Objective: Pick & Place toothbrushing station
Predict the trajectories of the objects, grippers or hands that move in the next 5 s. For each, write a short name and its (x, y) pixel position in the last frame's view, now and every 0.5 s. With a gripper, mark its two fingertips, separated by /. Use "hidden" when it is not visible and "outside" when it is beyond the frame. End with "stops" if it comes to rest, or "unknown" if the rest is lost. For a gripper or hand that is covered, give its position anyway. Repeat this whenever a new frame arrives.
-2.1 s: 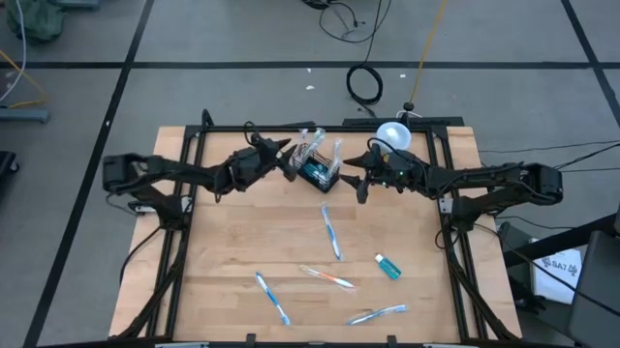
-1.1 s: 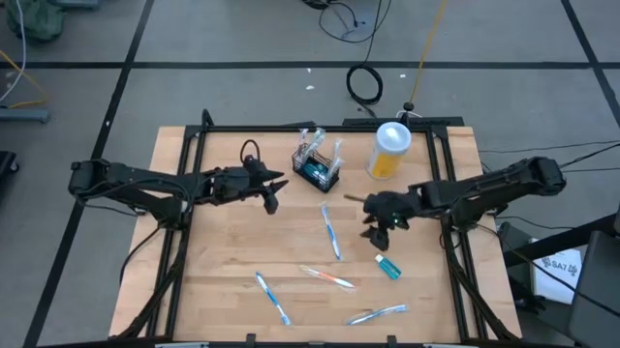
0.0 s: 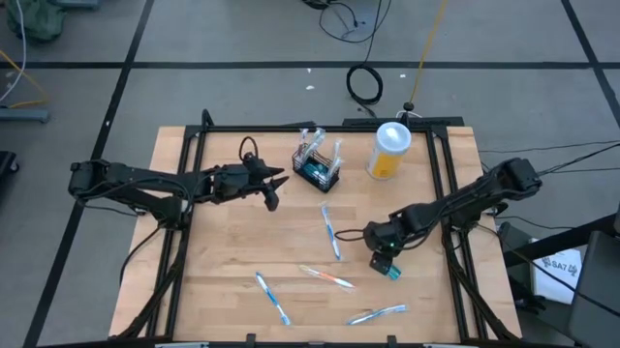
small teal bottle with white cap: (387, 266) (387, 267) (379, 268) (377, 271) (377, 271) (377, 271) (377, 271) (372, 272) (341, 242) (334, 225) (333, 224)
robot's left gripper: (285, 170)/(289, 177) (285, 170)/(289, 177) (286, 173)/(290, 180) (287, 182)/(290, 189) (287, 182)/(290, 189) (286, 180)/(290, 187) (286, 181)/(290, 187) (287, 180)/(291, 186) (298, 194)/(300, 201) (327, 213)/(328, 221) (328, 216)/(330, 224)
robot's right gripper: (379, 263)/(384, 253) (376, 262)/(380, 252) (370, 251)/(371, 248) (364, 248)/(364, 245) (385, 271)/(381, 259) (385, 274)/(380, 263) (384, 273)/(380, 265) (375, 274)/(371, 267) (346, 242)/(342, 235) (338, 224)/(334, 217) (338, 223)/(334, 216)

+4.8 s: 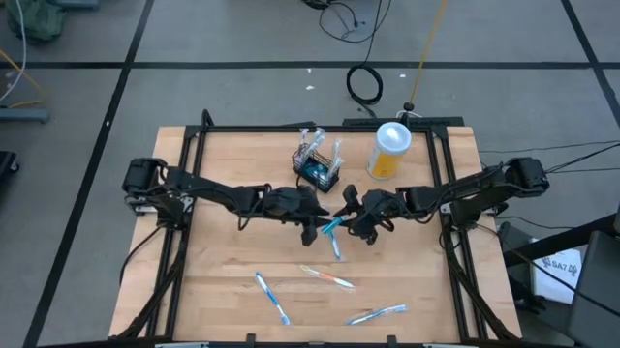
small teal bottle with white cap: (333, 224) (333, 224) (335, 222) (335, 219) (335, 218) (330, 208) (314, 188) (303, 180) (306, 192) (309, 203) (310, 205)
robot's left gripper: (329, 214)/(331, 222) (328, 216)/(330, 224) (330, 218)/(332, 231) (331, 217)/(333, 227) (331, 220)/(333, 225) (330, 211)/(331, 216) (308, 179)/(309, 185) (302, 180)/(303, 186) (312, 202)/(311, 209) stops
robot's right gripper: (338, 223)/(334, 216) (338, 223)/(334, 216) (337, 223)/(334, 216) (337, 223)/(334, 216) (337, 223)/(334, 216) (335, 220)/(332, 207) (343, 203)/(343, 188) (338, 198)/(338, 184) (319, 212)/(316, 198) (307, 214)/(304, 200) (306, 210)/(305, 203)

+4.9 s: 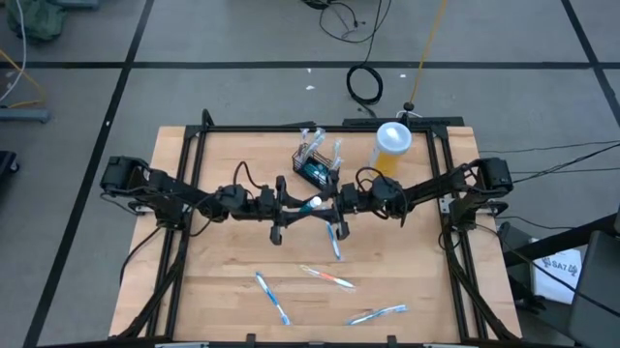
small teal bottle with white cap: (310, 205) (310, 206) (309, 209) (317, 218) (321, 223) (321, 223) (321, 223) (321, 222) (320, 217) (316, 175) (315, 170)
robot's left gripper: (311, 206)/(311, 213) (312, 206)/(311, 213) (312, 203)/(312, 217) (305, 199)/(307, 214) (320, 203)/(321, 220) (322, 211)/(324, 227) (322, 211)/(323, 227) (323, 215)/(323, 222) (322, 209)/(323, 215) (318, 168)/(321, 175) (314, 155)/(317, 160)
robot's right gripper: (306, 211)/(305, 202) (306, 210)/(305, 204) (305, 213)/(304, 206) (314, 223)/(313, 217) (316, 228)/(315, 222) (317, 228)/(316, 223) (317, 228)/(316, 222) (317, 228)/(316, 221) (325, 226)/(324, 211) (345, 226)/(345, 212) (345, 224)/(345, 211)

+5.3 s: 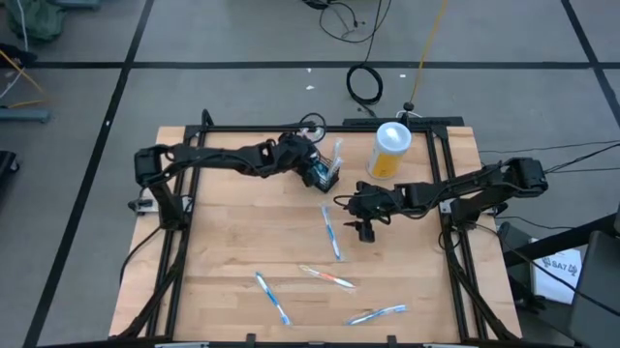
blue wrapped toothbrush: (331, 231) (331, 231) (331, 231) (331, 231) (331, 231) (331, 231) (330, 231) (336, 231) (338, 208) (333, 164) (329, 143)
robot's left gripper: (313, 151)/(316, 157) (313, 155)/(316, 161) (313, 156)/(318, 165) (314, 152)/(319, 164) (298, 154)/(305, 167) (290, 159)/(297, 171) (284, 166)/(291, 178) (268, 172)/(276, 184) (257, 163)/(267, 175) stops
robot's right gripper: (344, 224)/(344, 210) (344, 224)/(343, 210) (344, 224)/(343, 210) (343, 223)/(343, 210) (330, 222)/(334, 212) (324, 223)/(330, 215) (323, 223)/(327, 216) (326, 225)/(326, 224) (321, 194)/(321, 194) (324, 152)/(324, 152) (326, 130)/(326, 130)

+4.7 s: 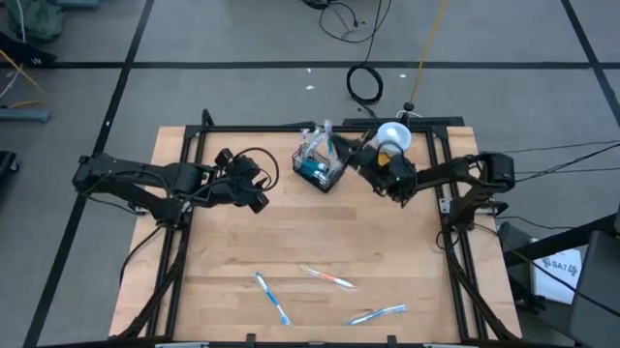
blue wrapped toothbrush: (331, 146) (327, 141) (334, 130) (334, 132) (332, 136) (329, 141) (329, 147) (332, 150) (333, 150) (325, 151) (325, 151)
robot's right gripper: (329, 134)/(329, 134) (327, 130)/(327, 130) (335, 118)/(335, 118) (335, 117)/(335, 117) (332, 121)/(332, 121) (328, 127)/(328, 127) (325, 133)/(325, 133) (332, 143)/(332, 143) (334, 139)/(335, 138) (336, 136)/(344, 129) (337, 141)/(344, 131)

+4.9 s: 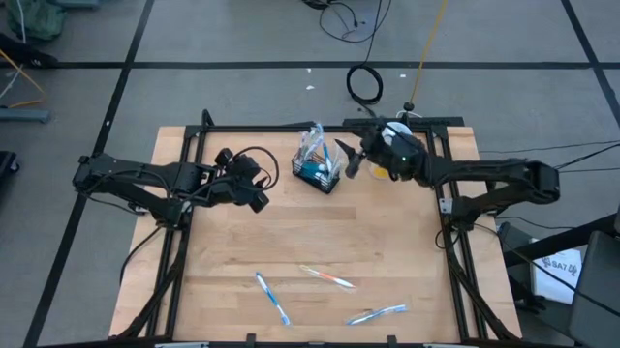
robot's left gripper: (258, 164)/(268, 176) (285, 158)/(295, 170) (308, 115)/(317, 122) (309, 115)/(319, 119) (316, 123)/(326, 128) (317, 122)/(322, 124) (321, 121)/(321, 121) (334, 133)/(334, 133) (334, 145)/(334, 145) (330, 158)/(331, 159) (328, 160)/(328, 160)
robot's right gripper: (336, 139)/(343, 128) (339, 167)/(345, 157) stops

